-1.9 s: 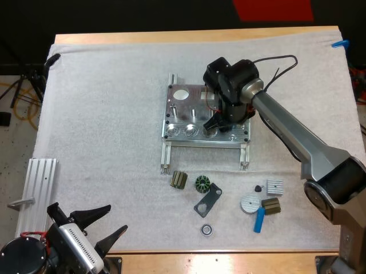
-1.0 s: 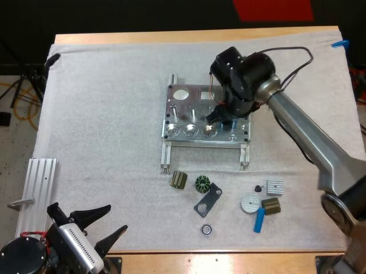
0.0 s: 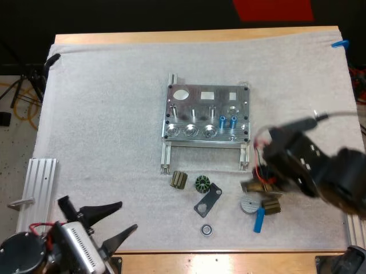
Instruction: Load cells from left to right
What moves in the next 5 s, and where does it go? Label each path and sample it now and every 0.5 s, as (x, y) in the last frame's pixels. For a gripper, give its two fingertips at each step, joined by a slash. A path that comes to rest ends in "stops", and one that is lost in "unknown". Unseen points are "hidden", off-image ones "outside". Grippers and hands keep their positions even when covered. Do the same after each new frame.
blue cylindrical battery cell: (259, 220) (259, 220) (259, 220) (259, 220) hidden hidden hidden hidden hidden (190, 208) (191, 207)
robot's left gripper: (118, 208)/(132, 229) (164, 216)/(173, 237) (213, 228)/(220, 250) (264, 229)/(278, 243) (265, 230)/(281, 241) (264, 227)/(279, 237) (264, 228)/(271, 233) (250, 197)/(255, 205) (200, 197)/(204, 208) (181, 205)/(185, 215) (184, 205)/(188, 215)
robot's right gripper: (254, 175)/(275, 160) (277, 193)/(301, 184) (320, 182)/(348, 176) (351, 173)/outside (352, 174)/outside (349, 176)/outside (349, 176)/outside (337, 187)/outside (278, 192)/(298, 175) (203, 197)/(213, 179) (193, 211)/(200, 193)

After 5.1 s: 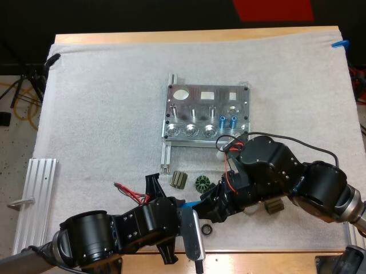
blue cylindrical battery cell: (192, 206) (193, 205) (194, 197) (200, 179) (214, 138) hidden hidden hidden hidden hidden hidden
robot's left gripper: (186, 204)/(190, 214) (188, 201)/(192, 211) (157, 179)/(176, 206) (95, 155)/(126, 175) (82, 181)/(114, 201) (98, 190)/(126, 214) (102, 192)/(129, 217) stops
robot's right gripper: (192, 211)/(200, 193) (195, 204)/(198, 196) (195, 196)/(199, 188) (197, 183)/(203, 175) (211, 139)/(218, 132) (236, 124)/(242, 118) (248, 123)/(254, 117) (244, 122)/(250, 116) (243, 126)/(248, 120) (243, 123)/(248, 117) (243, 121)/(249, 115)

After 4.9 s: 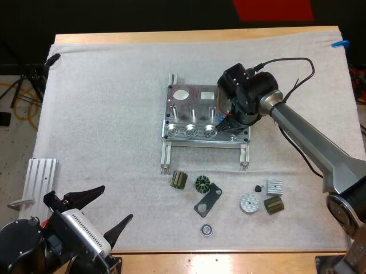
robot's left gripper: (102, 192)/(129, 216) (102, 192)/(129, 216) (102, 192)/(129, 216) (102, 192)/(129, 216) (102, 192)/(129, 216) (102, 192)/(129, 216) (99, 186)/(127, 209) (106, 134)/(136, 150) (76, 121)/(112, 132) (52, 133)/(91, 139) (27, 193)/(71, 200)
robot's right gripper: (243, 121)/(249, 115) (245, 120)/(251, 115) (246, 120)/(253, 115) (247, 121)/(259, 113) (244, 119)/(259, 109) (237, 122)/(251, 113) (238, 112)/(252, 102) (253, 77)/(270, 65) (325, 51)/(349, 42) (359, 59)/outside outside

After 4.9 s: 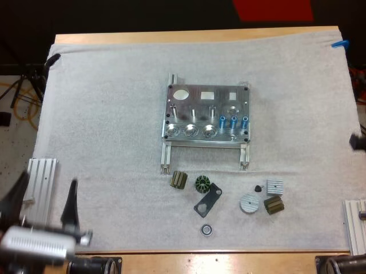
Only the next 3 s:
robot's left gripper: (29, 176)/(73, 183) (36, 238)/(77, 244) (45, 249)/(83, 254) (70, 209)/(103, 213) (76, 192)/(108, 196) (80, 190)/(111, 194) (80, 190)/(111, 194)
robot's right gripper: outside outside outside (349, 191)/outside (341, 194)/(365, 189) (338, 190)/(362, 186) (338, 190)/(362, 186)

